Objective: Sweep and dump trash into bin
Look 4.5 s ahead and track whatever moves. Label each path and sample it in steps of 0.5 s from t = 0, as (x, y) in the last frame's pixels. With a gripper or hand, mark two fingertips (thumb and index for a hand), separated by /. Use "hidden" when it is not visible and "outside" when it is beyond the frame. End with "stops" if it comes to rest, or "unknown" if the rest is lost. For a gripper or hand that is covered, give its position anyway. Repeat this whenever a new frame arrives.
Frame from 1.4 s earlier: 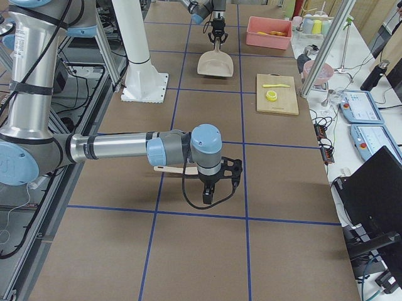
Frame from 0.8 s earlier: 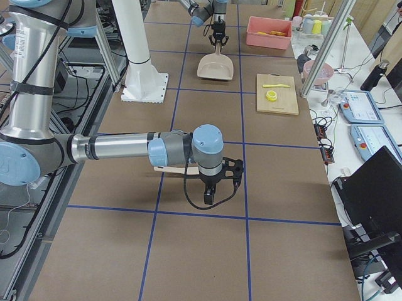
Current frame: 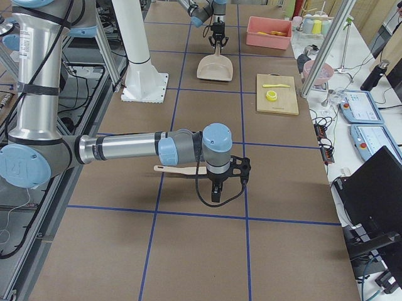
person's hand: outside outside outside outside outside outside (393, 4)/(396, 2) (385, 8)/(387, 7) (372, 15)/(371, 15) (358, 23)/(354, 24)
robot's left gripper: (219, 55)/(215, 54) (219, 55)/(215, 55) (222, 54)/(213, 53) (224, 50)/(212, 49) (231, 32)/(218, 34) (234, 11)/(225, 16) (232, 1)/(226, 7) outside/(224, 4) outside/(222, 3) outside/(220, 3)

